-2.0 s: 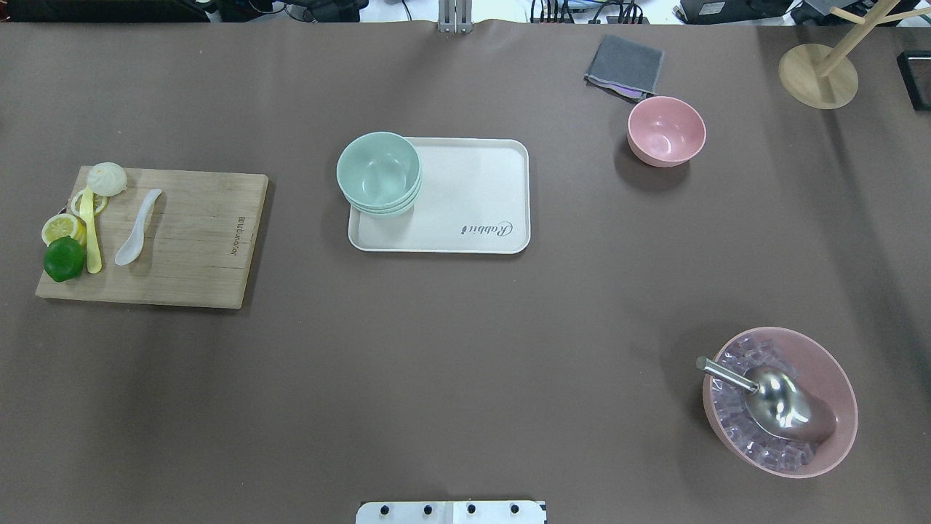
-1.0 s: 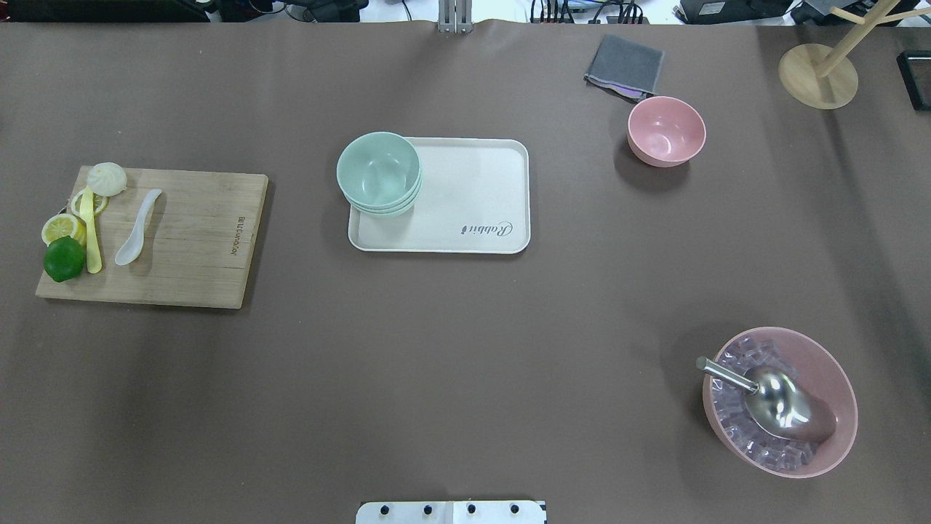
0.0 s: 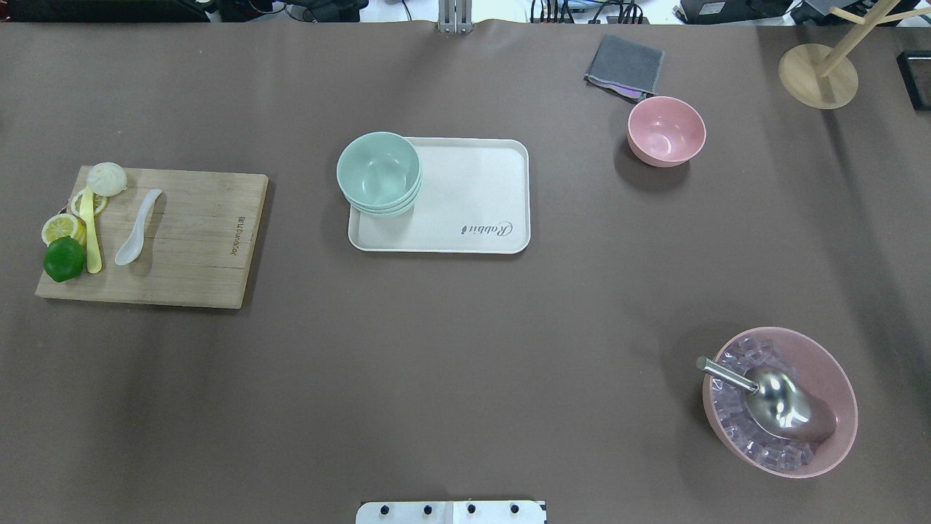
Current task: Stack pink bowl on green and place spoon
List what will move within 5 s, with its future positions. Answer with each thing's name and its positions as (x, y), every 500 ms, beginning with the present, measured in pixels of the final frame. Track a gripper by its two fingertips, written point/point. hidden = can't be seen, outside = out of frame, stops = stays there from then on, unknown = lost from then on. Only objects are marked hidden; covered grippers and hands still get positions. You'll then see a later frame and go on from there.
robot's right gripper: outside outside outside outside outside outside outside outside outside outside (890, 156)/outside

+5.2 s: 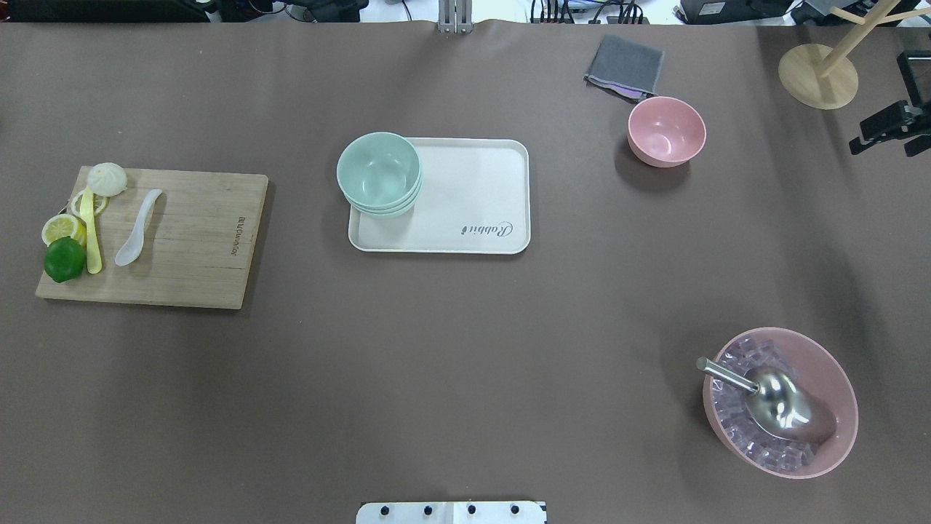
small pink bowl: (666, 131) (666, 131) (666, 131) (667, 132) (669, 133) (673, 128) (658, 100) (623, 79) (589, 74) (573, 73) (559, 72)
robot's left gripper: outside outside/(6, 137) outside/(11, 135) outside/(12, 133) outside/(14, 131) outside/(15, 130) outside/(39, 134) (74, 160)/(122, 171) (106, 190)/(151, 199) (114, 196)/(157, 206) (122, 204)/(161, 213)
robot's right gripper: (855, 150)/(906, 151) (760, 131)/(811, 130) (711, 116)/(758, 121) (686, 132)/(727, 138) (690, 145)/(717, 149) (703, 140)/(705, 141) (692, 109)/(694, 110) (652, 90)/(654, 91) (618, 90)/(620, 91) (601, 89)/(603, 90) (594, 88)/(595, 89)

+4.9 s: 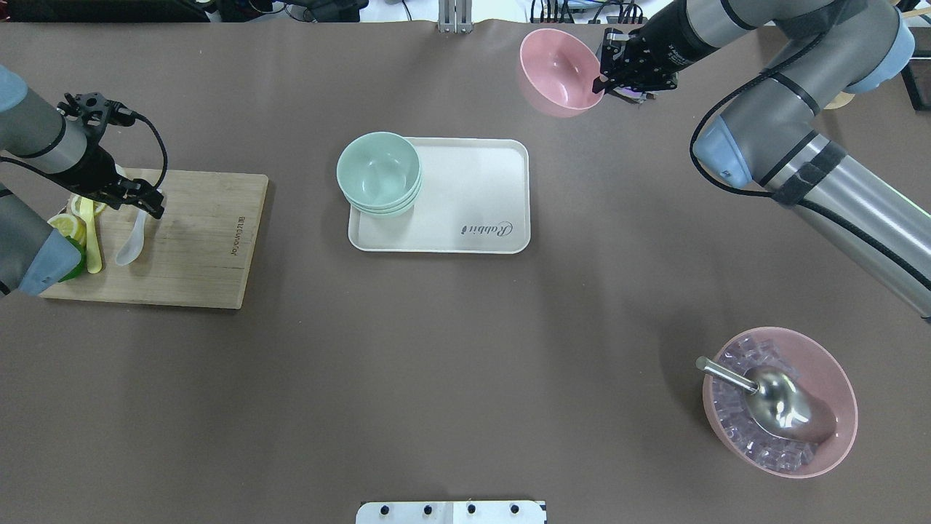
small pink bowl: (560, 73) (557, 70) (557, 71) (558, 71) (536, 61) (480, 72) (410, 120) (376, 150) (378, 153) (376, 156) (375, 161)
white soup spoon: (137, 231) (137, 231) (137, 231) (136, 229) (129, 208) (121, 180) (127, 164) (130, 154) stops
robot's left gripper: (120, 203)/(161, 212) (132, 207)/(157, 212) (140, 212)/(156, 216) (144, 213)/(155, 215) (147, 191)/(157, 193) (125, 152)/(135, 154) (133, 136)/(143, 137) stops
robot's right gripper: (595, 89)/(596, 90) (591, 88)/(593, 89) (591, 89)/(593, 90) (592, 90)/(594, 91) (583, 78)/(585, 79) (500, 87)/(502, 88) (426, 144)/(428, 144) (418, 164)/(420, 164) (422, 164)/(424, 165) (417, 167)/(420, 168) (415, 170)/(418, 170)

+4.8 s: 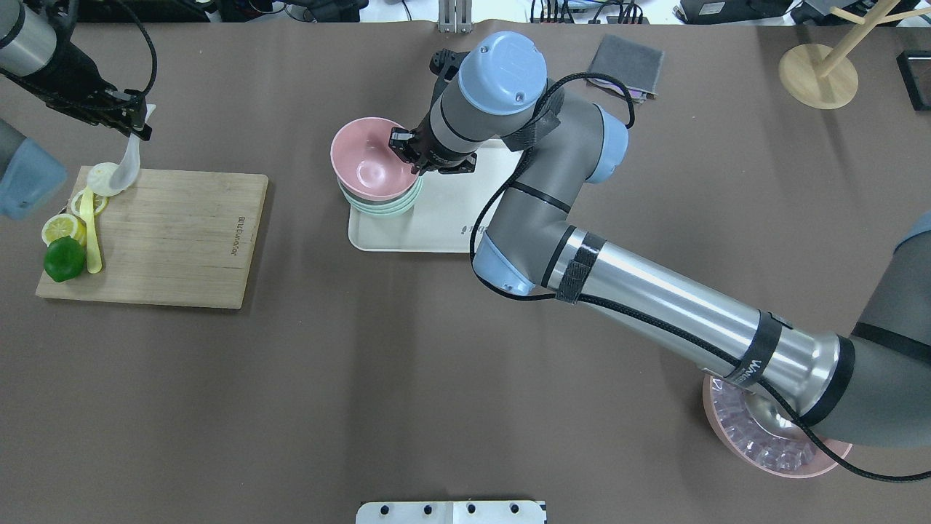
white soup spoon: (130, 154) (130, 155) (130, 156) (165, 135) (250, 114) (337, 110) (367, 126) (373, 152) (375, 160) stops
robot's left gripper: (138, 134)/(148, 135) (138, 134)/(148, 135) (137, 135)/(147, 136) (151, 123)/(161, 124) (263, 93)/(272, 93) (343, 81)/(353, 82) (376, 105)/(385, 105) (371, 114)/(382, 114) (319, 106)/(367, 102) (173, 54)/(226, 50) outside/(58, 69)
robot's right gripper: (416, 169)/(418, 170) (415, 169)/(418, 170) (407, 161)/(432, 167) (395, 152)/(447, 165) (431, 138)/(482, 153) (488, 141)/(537, 155) (513, 134)/(562, 147) (516, 132)/(564, 145) (532, 125)/(580, 139) (675, 114)/(725, 117) (872, 166)/(923, 159)

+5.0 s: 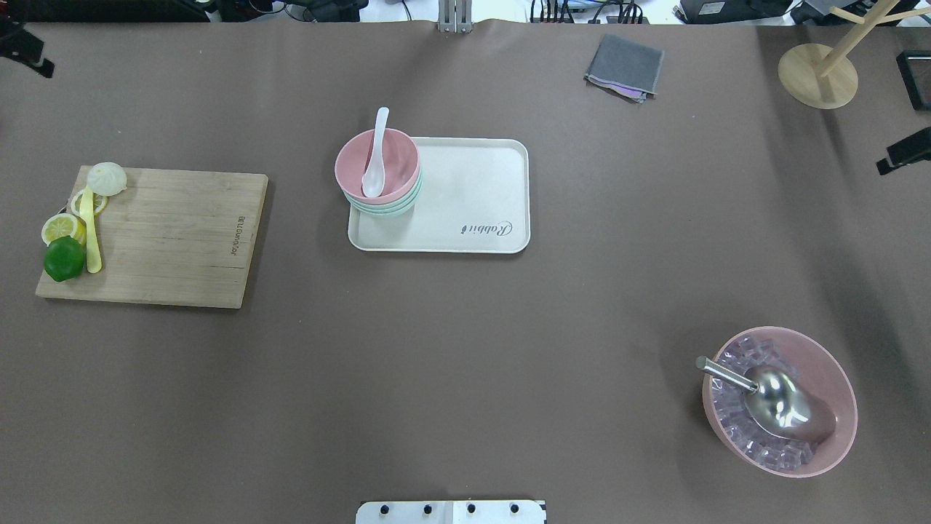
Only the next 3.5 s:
robot's left gripper: outside/(50, 73) outside outside outside outside outside outside outside
robot's right gripper: (879, 169)/(930, 163) outside outside outside outside outside outside outside

